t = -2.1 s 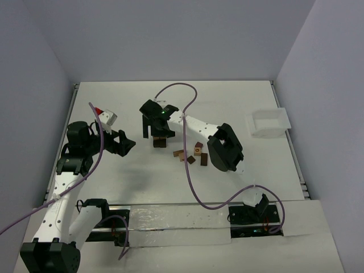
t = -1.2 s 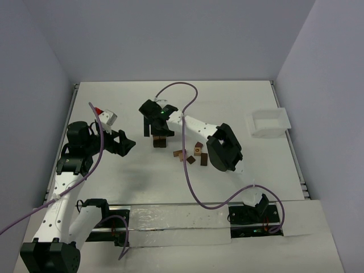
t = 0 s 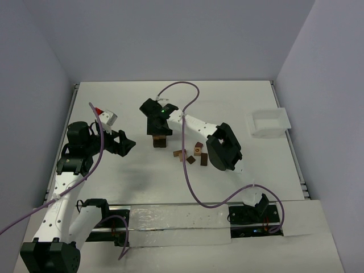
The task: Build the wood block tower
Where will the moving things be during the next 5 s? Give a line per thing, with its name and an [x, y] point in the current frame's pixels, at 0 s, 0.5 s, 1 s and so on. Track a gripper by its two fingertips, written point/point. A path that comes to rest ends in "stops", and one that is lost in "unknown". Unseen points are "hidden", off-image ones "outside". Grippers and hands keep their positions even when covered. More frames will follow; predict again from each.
robot's right gripper: [153, 134]/[166, 134] [151, 133]/[169, 134] [153, 136]/[171, 136] [159, 147]/[178, 143] [195, 141]/[207, 137] [196, 149]/[204, 144] [194, 154]/[202, 150] [193, 156]/[203, 151] [194, 152]/[199, 149] [188, 160]/[193, 157] [186, 159]/[191, 156]

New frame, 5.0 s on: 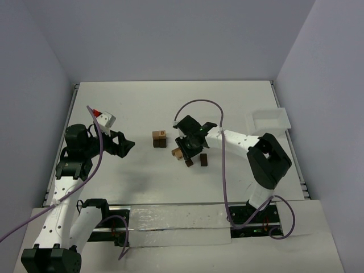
robot's right gripper: [186, 159]/[191, 155] [188, 158]/[193, 155] [186, 153]/[191, 150] [182, 149]/[187, 146] [181, 153]/[188, 148] [181, 151]/[187, 147] [175, 153]/[190, 145] stops

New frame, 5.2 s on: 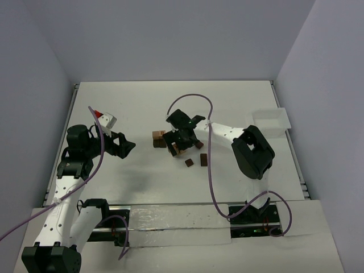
light wood cube: [176, 152] [175, 152] [176, 152] [177, 152] [178, 152] [173, 149] [162, 144] [156, 142] stops
light wood cube with printed mark: [182, 150] [182, 150] [182, 150] [183, 150] [185, 150] [180, 147] [170, 142] [164, 141] stops
robot's right gripper: [174, 154]/[189, 146] [170, 150]/[186, 142] [173, 153]/[189, 147] [173, 153]/[190, 148] [176, 151]/[188, 148] [175, 150]/[187, 147] [158, 140]/[172, 138] [152, 144]/[165, 143] [151, 141]/[165, 141] [153, 141]/[166, 140] [154, 140]/[167, 139]

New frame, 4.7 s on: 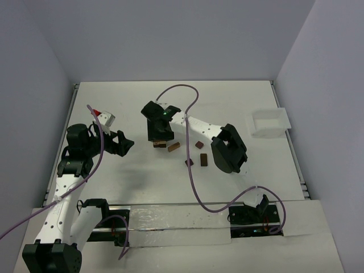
robot's left gripper: [118, 134]/[133, 141] [118, 134]/[133, 141] [118, 134]/[133, 141] [118, 134]/[133, 141] [118, 134]/[133, 141] [120, 134]/[135, 142] [126, 140]/[136, 144] [128, 142]/[135, 143] [135, 145]/[142, 145] [137, 147]/[144, 147] [138, 148]/[145, 148]
robot's right gripper: [154, 140]/[167, 140] [154, 140]/[167, 139] [154, 140]/[167, 140] [153, 140]/[167, 140] [150, 142]/[168, 141] [152, 145]/[170, 142] [171, 135]/[187, 133] [177, 135]/[192, 134] [174, 141]/[187, 141] [169, 143]/[184, 143] [167, 143]/[183, 143]

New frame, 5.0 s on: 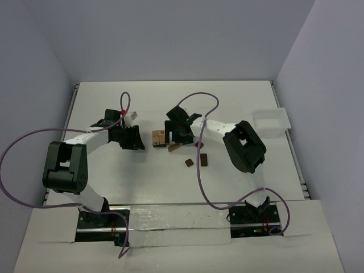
long light wood block: [174, 147] [174, 147] [174, 147] [174, 148] [173, 148] [173, 148] [173, 148] [173, 148] [173, 149] [179, 149] [183, 147]
robot's left gripper: [138, 148]/[145, 148] [139, 147]/[146, 146] [141, 148]/[149, 147] [141, 147]/[147, 147] [144, 146]/[149, 147] [134, 134]/[147, 143] [130, 133]/[144, 144] [130, 136]/[143, 147] [130, 136]/[143, 147] [134, 141]/[146, 153] [150, 144]/[155, 159]
robot's right gripper: [168, 143]/[183, 143] [167, 143]/[183, 143] [167, 143]/[182, 144] [167, 145]/[183, 145] [170, 147]/[187, 146] [175, 140]/[191, 135] [170, 145]/[183, 137] [169, 151]/[180, 140] [170, 153]/[178, 143] [178, 156]/[184, 147] [185, 153]/[186, 138]

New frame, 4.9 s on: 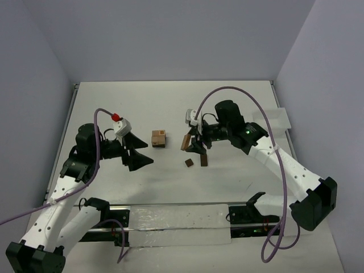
long light wood block: [186, 142] [176, 159] [172, 156] [169, 156] [169, 155] [168, 156] [163, 155] [157, 147] [152, 137] [149, 131] [151, 132]
robot's left gripper: [148, 145]/[154, 159] [160, 145]/[161, 168] [163, 143]/[165, 166] [165, 142]/[167, 167] [167, 146]/[167, 168] [167, 148]/[168, 164] [161, 148]/[163, 164] [149, 130]/[151, 144] [148, 117]/[151, 129] [149, 127]/[147, 139] [152, 126]/[151, 137]
robot's right gripper: [185, 150]/[187, 135] [178, 166]/[175, 149] [173, 164]/[170, 147] [171, 164]/[168, 147] [170, 164]/[168, 146] [170, 165]/[167, 147] [172, 163]/[171, 139] [190, 146]/[197, 126] [199, 144]/[209, 127] [201, 146]/[210, 129] [201, 148]/[210, 133]

